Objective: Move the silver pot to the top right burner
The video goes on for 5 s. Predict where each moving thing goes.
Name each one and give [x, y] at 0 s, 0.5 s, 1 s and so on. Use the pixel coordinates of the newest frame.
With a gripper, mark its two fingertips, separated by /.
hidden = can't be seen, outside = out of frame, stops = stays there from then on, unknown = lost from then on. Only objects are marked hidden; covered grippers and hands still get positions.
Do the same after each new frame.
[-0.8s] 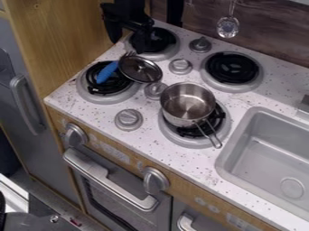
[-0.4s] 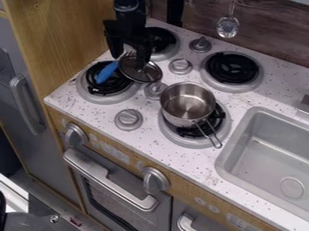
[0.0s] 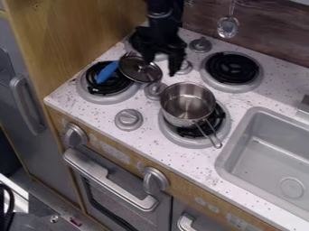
silver pot: [189, 106] [189, 106] [189, 106] [189, 106] [185, 100] [216, 82] [230, 75] [234, 68] [227, 62] [224, 59] [224, 60]
black robot gripper: [147, 64]/[172, 76] [177, 79]/[202, 91] [193, 100]/[217, 113] [195, 112]/[215, 123] [203, 112]/[210, 116] [230, 97]/[236, 101] [243, 91]/[248, 95] [247, 85]/[251, 89] [240, 78]/[245, 82] [226, 73]/[236, 79] [207, 68]/[226, 78]

